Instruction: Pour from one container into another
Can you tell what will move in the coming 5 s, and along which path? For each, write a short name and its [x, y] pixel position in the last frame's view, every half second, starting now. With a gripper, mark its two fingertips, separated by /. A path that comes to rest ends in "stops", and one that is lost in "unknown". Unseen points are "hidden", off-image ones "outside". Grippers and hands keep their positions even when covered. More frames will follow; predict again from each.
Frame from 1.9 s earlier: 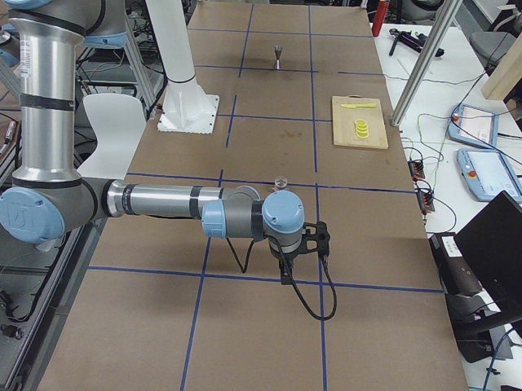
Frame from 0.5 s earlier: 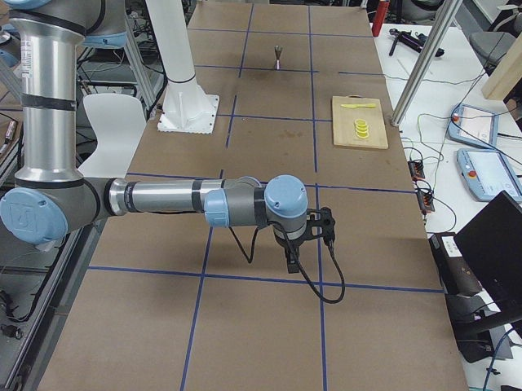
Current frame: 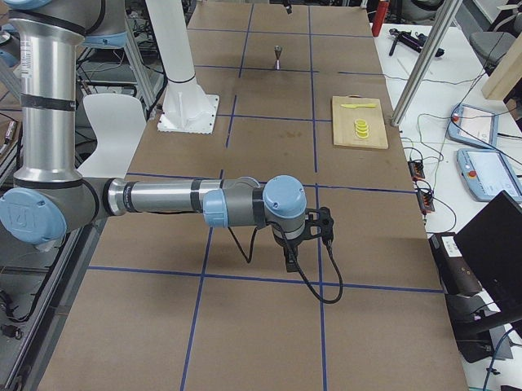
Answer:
robot's left gripper: [288, 17]/[288, 21] [275, 36]/[275, 42] [267, 46]/[267, 54] [268, 52]/[269, 61] [273, 53]/[274, 62] [276, 55]/[277, 63] [278, 57]/[279, 64] [279, 58]/[280, 63] [279, 59]/[280, 64] [281, 60]/[281, 62] [281, 55]/[282, 57]
robot's right gripper: [291, 232]/[293, 262] [294, 195]/[293, 223] [278, 160]/[274, 184] [268, 139]/[262, 161] [261, 139]/[256, 160] [257, 138]/[251, 159] [256, 139]/[250, 160] [255, 140]/[249, 160] [255, 140]/[249, 160] [254, 141]/[249, 161] [255, 145]/[250, 164]

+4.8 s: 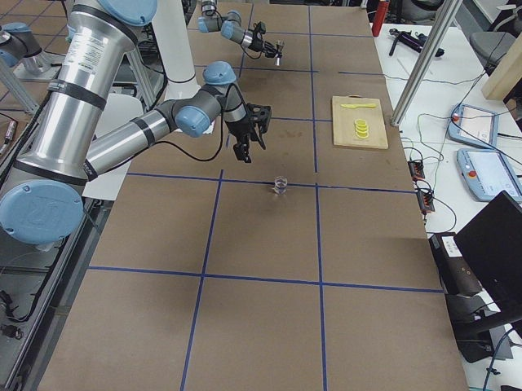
robot's right gripper: [255, 142]/[249, 162] [256, 148]/[252, 166] [263, 151]/[260, 169] [266, 160]/[266, 178] [266, 170]/[268, 187] [268, 177]/[270, 192] [276, 176]/[278, 191] [284, 181]/[286, 196] [285, 178]/[287, 193] stops

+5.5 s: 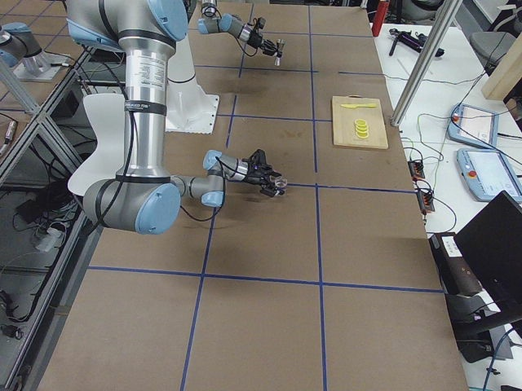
small clear glass cup: [281, 185] [281, 185] [281, 184] [281, 178] [282, 167] [283, 151] [283, 135] [283, 122] [282, 113] [284, 105] [289, 98]
metal jigger: [279, 53] [279, 53] [279, 53] [279, 53] [278, 55] [275, 64] [271, 73] [273, 82] [283, 89] [288, 94] [289, 97]
robot's left gripper: [282, 57]/[281, 59] [282, 57]/[281, 59] [282, 57]/[281, 59] [282, 57]/[281, 59] [281, 59]/[281, 61] [280, 72]/[279, 74] [276, 84]/[274, 86] [275, 88]/[272, 90] [286, 94]/[283, 96] [293, 103]/[290, 105] [294, 106]/[291, 108]
robot's right gripper: [281, 178]/[284, 194] [282, 180]/[285, 193] [282, 181]/[285, 193] [283, 181]/[285, 190] [286, 166]/[288, 175] [288, 149]/[292, 157] [285, 137]/[290, 144] [285, 117]/[291, 123] [284, 112]/[290, 118] [281, 107]/[287, 112] [281, 100]/[288, 103]

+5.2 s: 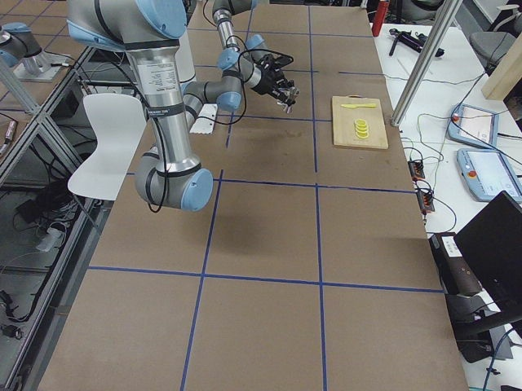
robot's right gripper: [283, 99]/[289, 103] [293, 99]/[299, 102] [295, 100]/[301, 104] [295, 98]/[302, 101] [296, 99]/[303, 100] [297, 98]/[304, 98] [296, 98]/[303, 96] [298, 98]/[306, 94] [299, 96]/[306, 91] [297, 95]/[305, 91] [295, 96]/[302, 94]

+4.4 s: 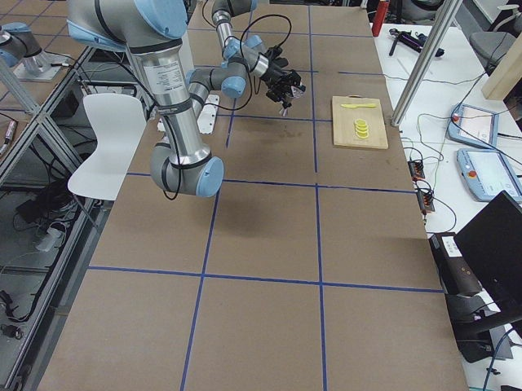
small clear glass cup: [297, 90] [295, 92] [293, 94] [290, 95] [287, 119] [283, 142] [280, 160] [280, 162] stops
metal jigger: [285, 102] [287, 99] [289, 95] [291, 92] [297, 78] [302, 64] [305, 53] [299, 52] [293, 52] [289, 52] [288, 52]
robot's left gripper: [289, 109]/[286, 111] [290, 108]/[287, 109] [291, 107]/[287, 108] [293, 100]/[290, 101] [301, 82]/[299, 84] [310, 63]/[309, 65] [311, 54]/[311, 56] [303, 54]/[303, 56] [294, 55]/[294, 57] stops
robot's right gripper: [298, 95]/[305, 91] [295, 96]/[302, 93] [294, 92]/[301, 92] [292, 98]/[298, 101] [290, 123]/[294, 130] [286, 150]/[287, 159] [284, 164]/[283, 174] stops

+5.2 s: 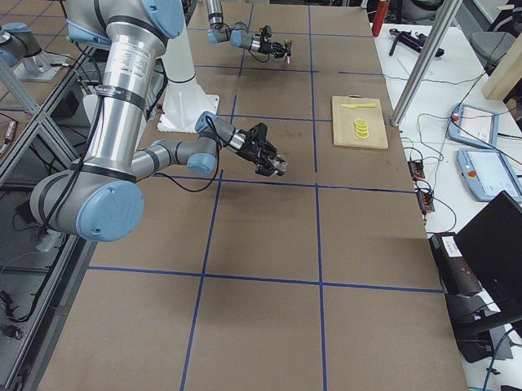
small clear glass cup: [280, 165] [280, 166] [280, 166] [280, 167] [278, 170] [275, 171] [273, 173] [271, 176] [269, 178] [266, 179] [265, 180]
robot's left gripper: [290, 55]/[291, 57] [289, 57]/[290, 59] [288, 58]/[289, 60] [288, 58]/[288, 61] [288, 58]/[288, 61] [286, 55]/[287, 64] [282, 61]/[282, 69] [277, 57]/[276, 66] [269, 54]/[267, 62] [264, 45]/[261, 52] [263, 43]/[259, 50]
robot's right gripper: [285, 165]/[283, 175] [285, 165]/[283, 175] [285, 165]/[283, 175] [285, 167]/[283, 177] [284, 170]/[282, 180] [281, 170]/[279, 180] [278, 173]/[276, 183] [277, 174]/[275, 184] [275, 178]/[273, 188] [272, 179]/[270, 189] [271, 178]/[269, 188]

